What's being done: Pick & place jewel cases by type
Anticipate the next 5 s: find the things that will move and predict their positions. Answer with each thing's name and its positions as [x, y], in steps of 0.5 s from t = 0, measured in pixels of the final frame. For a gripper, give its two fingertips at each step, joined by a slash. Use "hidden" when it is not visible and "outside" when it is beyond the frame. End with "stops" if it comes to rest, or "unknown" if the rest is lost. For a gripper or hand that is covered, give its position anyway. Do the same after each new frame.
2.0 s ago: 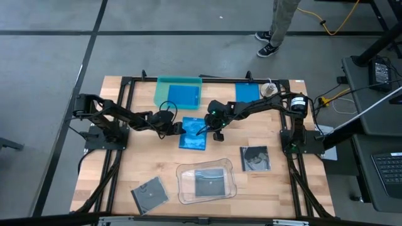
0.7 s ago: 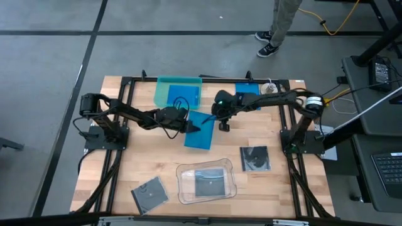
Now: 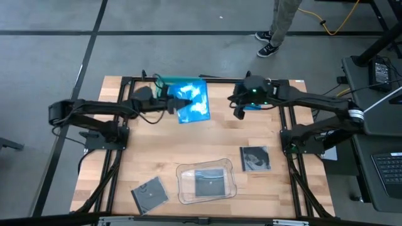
blue Blu-ray case: [192, 102] [184, 86] [180, 83] [175, 81] [171, 78] [170, 87] [175, 90] [177, 101] [178, 107] [179, 114] [182, 112]
robot's left gripper: [192, 102]/[192, 102] [185, 86]/[185, 86] [178, 74]/[178, 74] [178, 78]/[178, 78] [173, 79]/[173, 79] [174, 86]/[174, 86] [174, 90]/[175, 90] [176, 102]/[176, 102] [179, 117]/[179, 117] [179, 118]/[179, 118] [183, 111]/[183, 112]
robot's right gripper: [228, 99]/[228, 98] [244, 88]/[244, 88] [249, 86]/[249, 86] [251, 83]/[251, 83] [251, 83]/[251, 83] [250, 85]/[251, 85] [250, 85]/[251, 85] [250, 85]/[250, 85] [250, 86]/[250, 86] [246, 88]/[246, 88] [245, 89]/[245, 88]

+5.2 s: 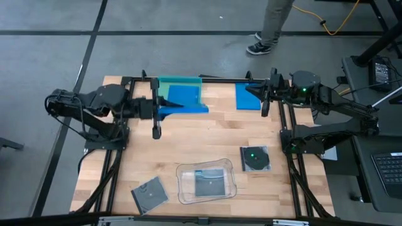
blue Blu-ray case: [183, 110] [185, 95] [185, 85] [185, 84] [189, 93] [195, 109] [198, 116] [199, 118] [193, 101] [188, 84] [192, 78]
robot's left gripper: [185, 108]/[185, 108] [186, 95]/[186, 96] [186, 84]/[186, 84] [185, 78]/[185, 78] [187, 92]/[187, 92] [196, 114]/[196, 115] [199, 121]/[199, 121] [199, 123]/[199, 123] [195, 105]/[196, 105] [188, 82]/[189, 82] [193, 79]/[193, 79]
robot's right gripper: [245, 89]/[245, 88] [244, 92]/[244, 92] [244, 92]/[244, 92] [244, 92]/[244, 92] [240, 96]/[240, 93] [227, 106]/[224, 96] [214, 114]/[210, 106] [211, 114]/[207, 106] [218, 91]/[218, 82] [212, 81]/[211, 73] [208, 76]/[207, 68]

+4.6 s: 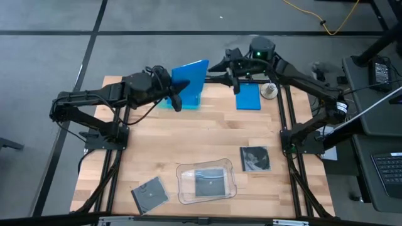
blue Blu-ray case: [188, 81] [193, 77] [196, 78] [200, 77] [200, 62] [193, 75] [191, 73] [189, 71] [188, 72] [188, 87] [189, 91]
robot's left gripper: [189, 81]/[189, 81] [195, 80]/[195, 80] [197, 79]/[197, 80] [180, 83]/[182, 87] [165, 88]/[166, 93] [164, 88]/[166, 93] [163, 85]/[165, 90] [162, 84]/[165, 88] [163, 77]/[168, 82] [172, 78]/[177, 87] [180, 85]/[183, 90]
robot's right gripper: [209, 79]/[208, 71] [208, 77]/[207, 69] [208, 77]/[207, 75] [212, 76]/[211, 75] [213, 61]/[212, 60] [201, 74]/[201, 73] [196, 81]/[197, 80] [196, 82]/[196, 80] [198, 69]/[198, 68] [197, 85]/[197, 84] [198, 87]/[197, 86]

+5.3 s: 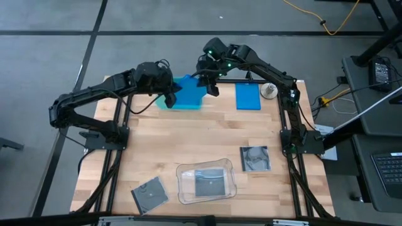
blue Blu-ray case: [188, 90] [183, 79] [170, 77] [171, 83] [181, 83] [186, 89] [186, 93] [186, 96] stops
robot's left gripper: [180, 86]/[181, 87] [171, 78]/[172, 79] [160, 76]/[161, 77] [164, 83]/[165, 83] [172, 83]/[173, 83] [178, 89]/[179, 88] [176, 93]/[179, 92] [170, 89]/[175, 87] [168, 82]/[172, 81] [168, 79]/[172, 79] [169, 79]/[172, 79]
robot's right gripper: [198, 86]/[198, 83] [207, 74]/[208, 69] [222, 57]/[224, 52] [223, 57]/[224, 52] [224, 54]/[225, 48] [226, 53]/[227, 48] [228, 52]/[229, 46] [230, 56]/[231, 50] [232, 74]/[234, 70] [239, 89]/[239, 89] [243, 101]/[243, 101]

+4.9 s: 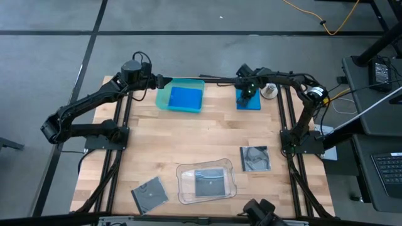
blue Blu-ray case: [248, 96] [238, 113] [227, 130] [223, 134] [223, 134] [222, 134] [215, 134] [208, 133] stops
robot's left gripper: [169, 79]/[172, 79] [171, 81]/[174, 82] [176, 90]/[179, 91] [179, 99]/[182, 101] [181, 120]/[184, 122] [194, 130]/[197, 131] [196, 133]/[200, 133] [195, 135]/[199, 135] [190, 138]/[196, 138] [191, 137]/[196, 138] [201, 132]/[204, 133]
robot's right gripper: [244, 98]/[244, 98] [234, 117]/[234, 117] [220, 138]/[220, 138] [212, 132]/[212, 131] [238, 138]/[238, 138] [242, 137]/[242, 137] [236, 135]/[236, 135] [222, 136]/[222, 135] [220, 137]/[220, 137] stops

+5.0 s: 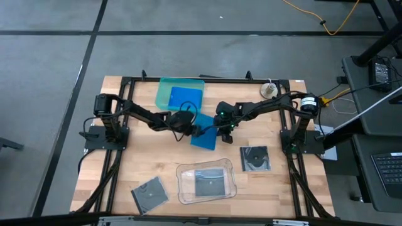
blue Blu-ray case: [205, 132] [205, 125] [202, 115] [188, 91] [184, 90] [188, 107] [192, 105] [193, 99] [193, 92] [194, 87] [195, 83]
robot's left gripper: [201, 132]/[204, 133] [204, 132]/[204, 132] [202, 118]/[202, 118] [188, 95]/[188, 95] [180, 93]/[180, 93] [184, 102]/[184, 102] [188, 100]/[188, 100] [187, 94]/[187, 95] [186, 84]/[186, 85] [192, 94]/[192, 94] [183, 88]/[183, 88]
robot's right gripper: [218, 136]/[218, 136] [218, 135]/[218, 135] [228, 109]/[228, 109] [243, 92]/[243, 92] [249, 88]/[249, 88] [249, 88]/[249, 88] [247, 89]/[247, 89] [246, 89]/[246, 89] [245, 89]/[245, 89] [245, 93]/[245, 93] [245, 95]/[245, 95]

